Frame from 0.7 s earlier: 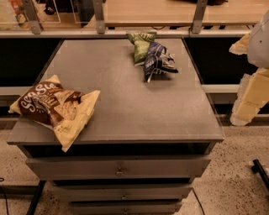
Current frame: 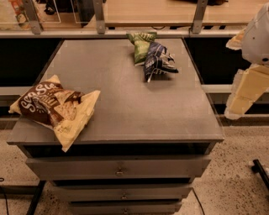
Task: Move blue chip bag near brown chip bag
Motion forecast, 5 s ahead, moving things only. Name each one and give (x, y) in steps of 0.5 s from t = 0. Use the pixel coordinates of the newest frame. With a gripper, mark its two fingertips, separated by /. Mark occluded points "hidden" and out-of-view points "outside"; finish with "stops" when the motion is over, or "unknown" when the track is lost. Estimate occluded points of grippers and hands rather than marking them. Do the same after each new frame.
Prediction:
blue chip bag: (159, 61) (159, 61) (159, 61) (159, 61) (159, 61) (158, 62) (156, 62) (153, 63) (142, 67) (129, 73) (114, 73)
robot gripper: (230, 117)/(228, 45) (212, 98)/(210, 39) (193, 79)/(192, 32) (182, 73)/(181, 36) (170, 73)/(172, 39) (162, 72)/(164, 45) (157, 69)/(158, 58) (156, 67)/(155, 59) (148, 71)/(146, 63) (137, 77)/(135, 69) (124, 77)/(121, 69)

